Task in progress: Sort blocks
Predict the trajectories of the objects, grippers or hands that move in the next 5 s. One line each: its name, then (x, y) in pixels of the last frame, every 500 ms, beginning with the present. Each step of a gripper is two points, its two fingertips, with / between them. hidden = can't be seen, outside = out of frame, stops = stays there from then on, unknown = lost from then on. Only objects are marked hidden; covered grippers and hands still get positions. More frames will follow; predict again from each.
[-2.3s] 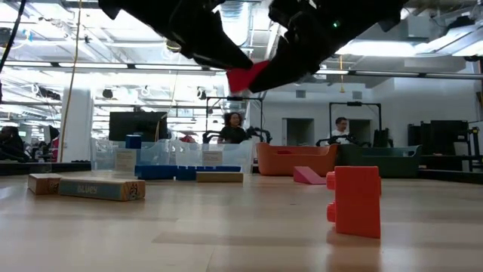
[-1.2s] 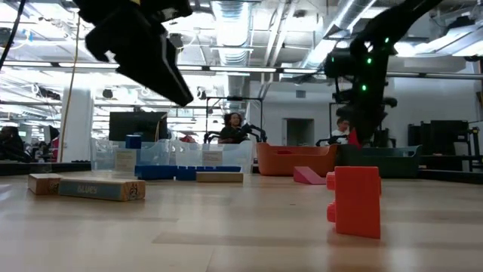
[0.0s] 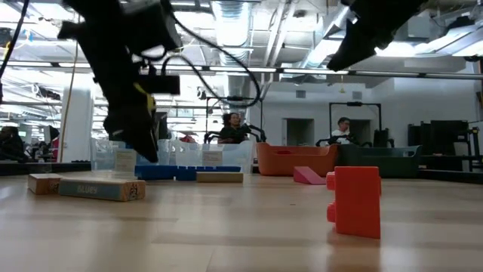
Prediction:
blue studded brick: (156, 172) (159, 168) (161, 163) (168, 148) (181, 119) (158, 120) (143, 138) (145, 160) (146, 164) stops
tall blue block: (134, 150) (134, 150) (134, 150) (134, 150) (134, 150) (134, 150) (128, 155) (124, 161) stops
robot's left gripper: (157, 149)/(156, 159) (158, 166)/(160, 171) (158, 170)/(158, 172) (167, 149)/(168, 150) (190, 114)/(189, 109) (161, 93)/(165, 95) (136, 134)/(141, 138) (160, 122)/(164, 123) (192, 120)/(192, 115) (230, 153)/(234, 154) (229, 182)/(232, 184)
robot's right gripper: (328, 69)/(334, 71) (327, 68)/(333, 70) (327, 68)/(333, 71) (326, 67)/(332, 70) (287, 57)/(287, 53) (286, 65)/(287, 62) (286, 64)/(287, 62) (286, 64)/(287, 63) (284, 70)/(283, 72) (296, 80)/(296, 81) (303, 77)/(302, 78)

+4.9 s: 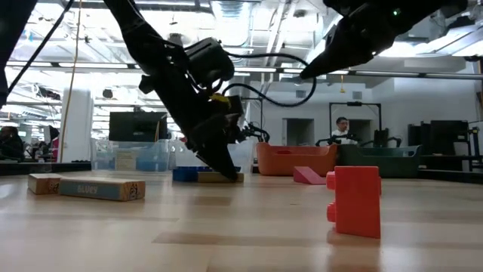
plain wooden block: (221, 177) (219, 130) (216, 91) (208, 141) hidden hidden hidden hidden hidden hidden hidden
robot's left gripper: (230, 180)/(234, 181) (229, 178)/(230, 180) (231, 88)/(234, 88) (212, 146)/(217, 146) (215, 137)/(221, 138) (225, 122)/(227, 123) (190, 133)/(187, 134) (131, 140)/(105, 135) (140, 153)/(112, 154) (128, 167)/(97, 171) (119, 203)/(97, 210)
robot's right gripper: (302, 76)/(302, 77) (303, 77)/(302, 78) (300, 73)/(300, 75) (298, 70)/(298, 73) (299, 71)/(299, 73) (300, 94)/(305, 98) (297, 124)/(303, 125) (300, 113)/(305, 115) stops

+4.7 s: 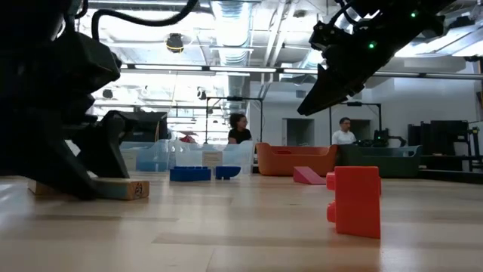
blue studded brick: (190, 175) (190, 175) (190, 175) (190, 175) (190, 175) (190, 175) (186, 175) (179, 163) (176, 134) (143, 123) (140, 153)
wooden block with teal Bluey label: (106, 188) (120, 171) (190, 104) (219, 126) (214, 155) (214, 164) stops
robot's left gripper: (121, 193)/(89, 201) (124, 189)/(106, 194) (199, 109)/(198, 109) (225, 128)/(228, 127) (219, 156)/(228, 156) (226, 146)/(231, 149) (201, 167)/(211, 171) (185, 181)/(193, 185) (192, 142)/(196, 142) (152, 125)/(158, 127) (137, 150)/(148, 153)
robot's right gripper: (299, 112)/(305, 113) (300, 113)/(306, 114) (289, 104)/(296, 107) (288, 102)/(294, 105) (295, 109)/(300, 110) (295, 108)/(300, 110) (295, 108)/(300, 110) (294, 107)/(299, 109) (293, 106)/(298, 109) stops

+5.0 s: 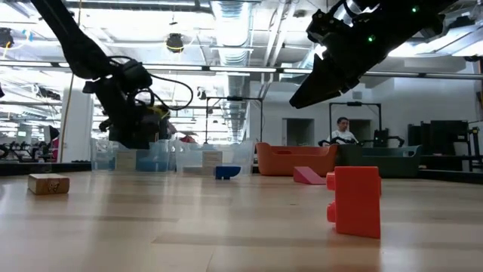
pink wedge block: (309, 176) (309, 176) (309, 176) (309, 176) (309, 176) (309, 176) (309, 176) (310, 176) (311, 175) (312, 169) (309, 160)
robot's left gripper: (137, 150)/(148, 153) (172, 127)/(180, 129) (199, 112)/(204, 111) (210, 87)/(217, 77) (217, 54)/(222, 46) (213, 68)/(218, 64) (212, 73)/(218, 68) (211, 75)/(217, 71) (211, 75)/(217, 71) (211, 75)/(217, 70) (213, 72)/(218, 67)
robot's right gripper: (291, 103)/(296, 106) (291, 103)/(296, 107) (291, 103)/(296, 106) (287, 99)/(293, 102) (304, 105)/(314, 108) (311, 118)/(322, 118) (296, 151)/(311, 151) (293, 167)/(310, 166) (294, 176)/(309, 174) (298, 172)/(305, 172) (289, 125)/(297, 126)

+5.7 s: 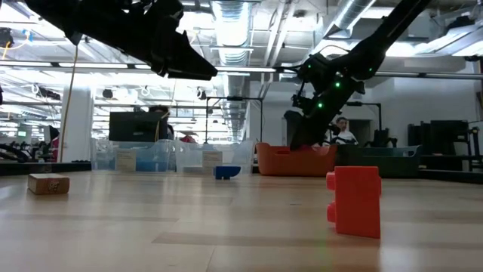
blue curved brick: (227, 172) (227, 172) (227, 172) (227, 172) (227, 172) (227, 172) (227, 172) (222, 172) (207, 171) (199, 170) (189, 164)
robot's left gripper: (211, 76)/(216, 73) (211, 76)/(216, 71) (218, 53)/(220, 47) (221, 56)/(225, 49) (211, 107)/(214, 100) (227, 152)/(231, 156) (226, 159)/(228, 163) (229, 161)/(231, 161) (229, 181)/(231, 185) (216, 174)/(215, 178) (214, 163)/(211, 167)
robot's right gripper: (291, 148)/(299, 149) (293, 146)/(304, 146) (282, 95)/(293, 98) (296, 84)/(307, 88) (322, 97)/(333, 105) (323, 108)/(334, 113) (331, 103)/(339, 110) (327, 103)/(336, 110) stops

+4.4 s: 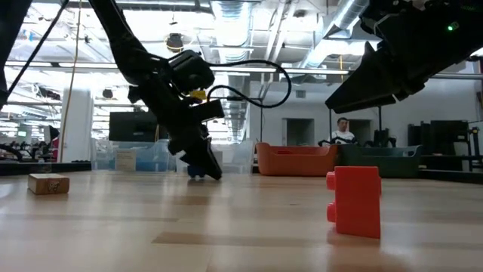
blue curved brick: (200, 171) (193, 166) (173, 154) (154, 141) (145, 137) (144, 149) (145, 156) stops
wooden block with printed end: (48, 184) (48, 184) (48, 184) (48, 184) (48, 184) (48, 184) (48, 184) (48, 184) (48, 184) (53, 182) (69, 179)
robot's left gripper: (220, 175)/(219, 178) (215, 172)/(212, 176) (200, 105)/(201, 106) (165, 131)/(171, 132) (158, 139)/(163, 141) (146, 144)/(152, 147) (156, 131)/(164, 134) (119, 137)/(94, 135) (95, 145)/(53, 149) (81, 171)/(30, 179) (68, 178)/(44, 182)
robot's right gripper: (327, 105)/(336, 111) (328, 106)/(336, 112) (323, 115)/(333, 120) (299, 131)/(307, 134) (308, 136)/(315, 139) (311, 140)/(317, 142) (312, 140)/(318, 143) (327, 157)/(331, 154) (323, 151)/(327, 149) stops

